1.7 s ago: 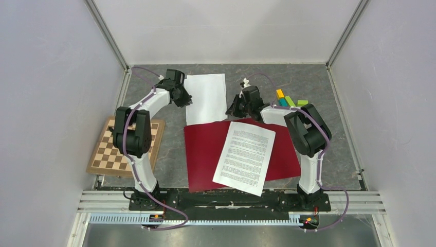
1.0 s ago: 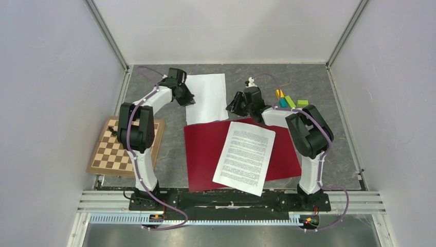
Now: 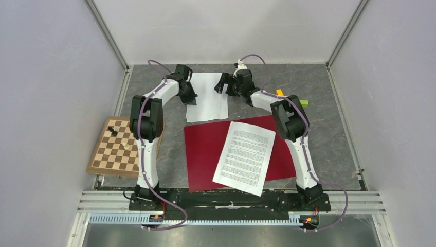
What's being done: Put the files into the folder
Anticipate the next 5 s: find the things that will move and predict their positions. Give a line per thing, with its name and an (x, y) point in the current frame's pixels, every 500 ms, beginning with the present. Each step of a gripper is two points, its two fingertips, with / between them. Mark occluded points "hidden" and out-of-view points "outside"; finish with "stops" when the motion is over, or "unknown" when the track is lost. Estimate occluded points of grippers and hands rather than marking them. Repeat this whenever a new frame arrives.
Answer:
blank white paper sheets: (207, 98) (208, 94) (207, 94) (207, 94) (210, 94) (215, 93) (230, 117) (242, 142) (247, 151) (245, 154) (245, 156)
robot's left gripper: (196, 104)/(196, 104) (199, 102)/(199, 102) (199, 102)/(199, 102) (200, 102)/(200, 102) (201, 102)/(201, 102) (197, 92)/(201, 90) (193, 96)/(199, 93) (214, 134)/(221, 133) (223, 144)/(230, 143) (228, 144)/(233, 144) (229, 149)/(230, 149)
robot's right gripper: (216, 88)/(229, 90) (210, 88)/(221, 91) (210, 91)/(218, 97) (215, 93)/(221, 97) (225, 101)/(225, 101) (225, 83)/(225, 83) (242, 98)/(242, 98) (257, 155)/(257, 155) (258, 156)/(258, 156) (256, 161)/(259, 161) (258, 156)/(275, 157)

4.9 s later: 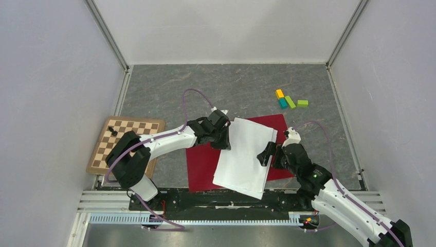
blank white paper sheets: (245, 156) (245, 157) (245, 157) (245, 155) (243, 138) (236, 110) (236, 105) (235, 106) (237, 119) (236, 133) (236, 141)
printed text sheet: (245, 160) (245, 160) (245, 159) (246, 157) (242, 140) (236, 111) (236, 105) (235, 106) (236, 120) (236, 134) (236, 142)
robot's left gripper: (230, 148)/(230, 148) (229, 154)/(229, 154) (229, 154)/(229, 154) (230, 154)/(230, 154) (221, 120)/(232, 121) (208, 102)/(217, 109) (210, 100)/(215, 113) (214, 97)/(216, 113) (223, 115)/(223, 115) (224, 132)/(224, 132) (223, 142)/(224, 144)
robot's right gripper: (258, 156)/(274, 157) (260, 154)/(277, 156) (254, 155)/(266, 156) (259, 157)/(263, 158) (256, 138)/(256, 138) (250, 120)/(250, 120) (257, 115)/(257, 115) (257, 114)/(257, 114) (252, 119)/(252, 119) (249, 134)/(249, 134) (249, 142)/(251, 139)

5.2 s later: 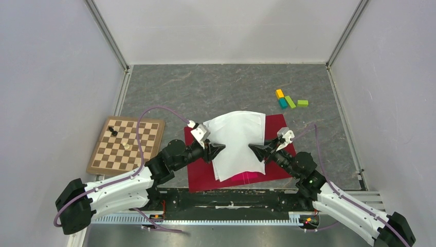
blank white paper sheets: (237, 144) (239, 147) (239, 139) (237, 139) (239, 141) (238, 139) (237, 139) (236, 138) (237, 136) (235, 127) (230, 122)
printed text sheet: (236, 145) (239, 147) (237, 137) (237, 138) (238, 140) (237, 138) (236, 138) (236, 137) (236, 135) (234, 125) (230, 121)
robot's left gripper: (222, 142)/(225, 145) (227, 144)/(227, 144) (228, 136)/(228, 136) (223, 142)/(224, 145) (224, 140)/(227, 145) (224, 141)/(226, 146) (221, 139)/(225, 145) (221, 139)/(225, 146) (226, 144)/(226, 144) (223, 125)/(223, 125) (216, 126)/(216, 126)
robot's right gripper: (248, 145)/(252, 141) (248, 149)/(253, 143) (244, 143)/(256, 129) (243, 149)/(256, 136) (243, 149)/(255, 135) (241, 146)/(254, 133) (239, 144)/(252, 130) (237, 145)/(250, 131) (237, 145)/(249, 131) (238, 140)/(250, 120) (242, 141)/(247, 128)

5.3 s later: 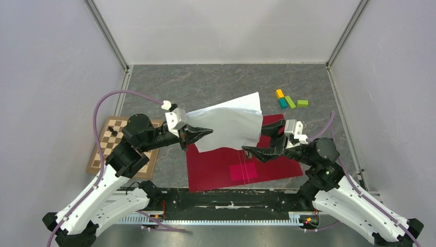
blank white paper sheets: (228, 125) (229, 133) (232, 130) (235, 121) (247, 126) (259, 131) (270, 135) (265, 129) (271, 140) (274, 143) (274, 143)
robot's left gripper: (213, 129)/(213, 129) (214, 138)/(214, 138) (219, 134)/(219, 134) (226, 124)/(226, 125) (223, 115)/(228, 119) (222, 113)/(229, 112) (223, 129)/(229, 128) (200, 106)/(207, 104) (218, 127)/(225, 125) (237, 139)/(242, 139) (244, 153)/(246, 153)
robot's right gripper: (242, 145)/(247, 129) (244, 148)/(248, 127) (243, 140)/(245, 130) (244, 119)/(244, 119) (251, 126)/(251, 126) (268, 123)/(268, 123) (272, 131)/(272, 131) (252, 105)/(252, 105) (283, 143)/(283, 143) (284, 142)/(284, 142) (286, 141)/(286, 141)

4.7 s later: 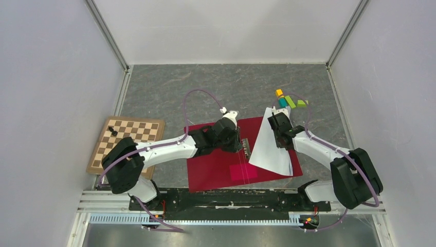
blank white paper sheets: (274, 143) (275, 143) (274, 143) (268, 146) (258, 151) stops
red folder: (240, 152) (240, 152) (240, 152) (239, 152) (234, 152) (228, 153) stops
robot's left gripper: (239, 146)/(242, 147) (244, 151)/(247, 152) (244, 136)/(247, 136) (244, 134)/(247, 135) (239, 135)/(242, 136) (233, 136)/(237, 137) (223, 146)/(224, 146) (225, 149)/(225, 149) stops
robot's right gripper: (285, 142)/(285, 142) (286, 141)/(286, 141) (285, 141)/(285, 141) (278, 142)/(278, 142) (262, 150)/(262, 150) (265, 149)/(265, 149) (265, 149)/(265, 149) (262, 148)/(262, 148) (265, 144)/(265, 144) (262, 147)/(276, 144) (266, 143)/(279, 144)

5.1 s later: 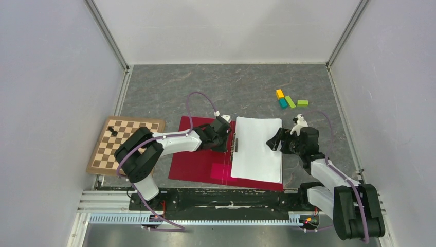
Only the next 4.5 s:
robot's right gripper: (267, 142)/(279, 144) (274, 147)/(276, 148) (275, 150)/(275, 150) (274, 149)/(275, 149) (272, 146)/(286, 148) (278, 150)/(283, 151) (276, 151)/(281, 151) (274, 147)/(283, 147) stops

